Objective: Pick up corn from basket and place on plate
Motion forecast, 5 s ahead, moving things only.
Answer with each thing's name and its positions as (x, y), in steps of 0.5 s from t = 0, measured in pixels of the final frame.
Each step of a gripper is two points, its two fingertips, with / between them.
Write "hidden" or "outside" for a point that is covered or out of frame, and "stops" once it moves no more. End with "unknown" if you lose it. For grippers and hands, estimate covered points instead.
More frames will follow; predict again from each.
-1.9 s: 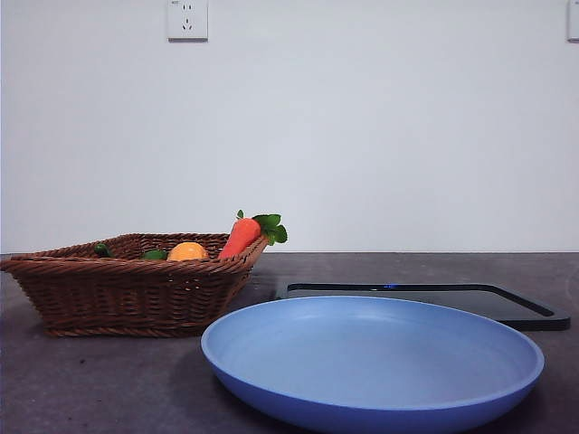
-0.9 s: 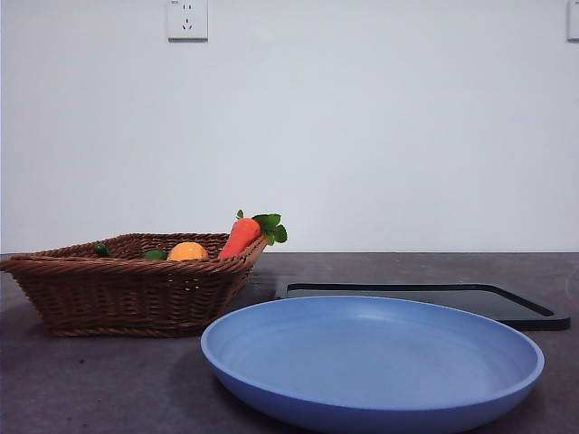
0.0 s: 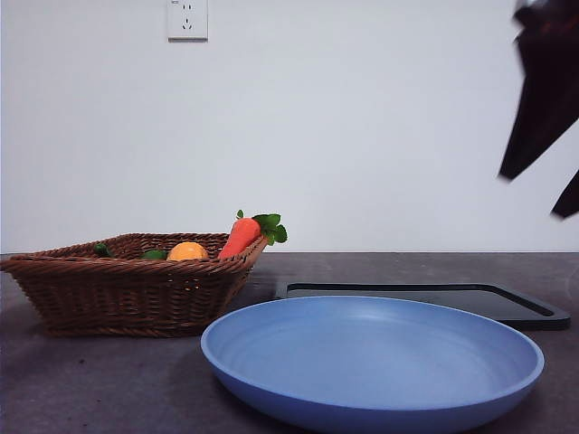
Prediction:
blue plate: (372, 362) (372, 362) (365, 361) (391, 266) (446, 113) (465, 69) (460, 77) (428, 134) (378, 217) (373, 226) (374, 225)
orange-yellow toy corn: (187, 259) (187, 259) (187, 259) (187, 259) (187, 259) (187, 259) (185, 238) (208, 153) (290, 121) (329, 201) (328, 200)
left gripper: outside outside outside outside (88, 186)/(153, 163) (156, 260)/(218, 254) (157, 260)/(215, 254) (190, 174)/(239, 160) (269, 147)/(326, 127) (294, 216)/(369, 211) (291, 218)/(373, 203)
right gripper: (505, 178)/(556, 216) (441, 302)/(487, 320) (457, 329)/(466, 331) (487, 240)/(495, 242) (550, 122)/(558, 125) outside outside (536, 136)/(544, 139) (476, 210)/(483, 212) (472, 217)/(478, 219) (473, 218)/(479, 220)

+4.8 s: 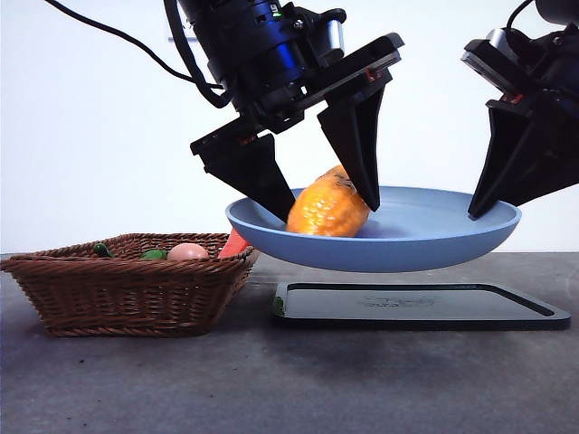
blue plate: (374, 228) (374, 222) (376, 222) (403, 233) (399, 282) (399, 287) stops
orange-yellow toy corn: (329, 204) (327, 194) (333, 194) (369, 213) (368, 267) (366, 271) stops
left gripper: (293, 222)/(375, 209) (288, 209)/(370, 192) (296, 99)/(367, 59) (264, 27)/(328, 0) (246, 28)/(309, 0) (238, 33)/(298, 0) (228, 39)/(287, 0) (240, 28)/(267, 10) (242, 27)/(252, 20) (228, 27)/(239, 21) outside
right gripper: (472, 218)/(479, 220) (473, 218)/(479, 220) (475, 217)/(482, 219) (489, 229)/(495, 231) (479, 261)/(491, 266) (481, 224)/(505, 236) (516, 102)/(545, 127) (542, 22)/(556, 37) (526, 8)/(533, 16) (504, 2)/(512, 7) (497, 0)/(503, 2)

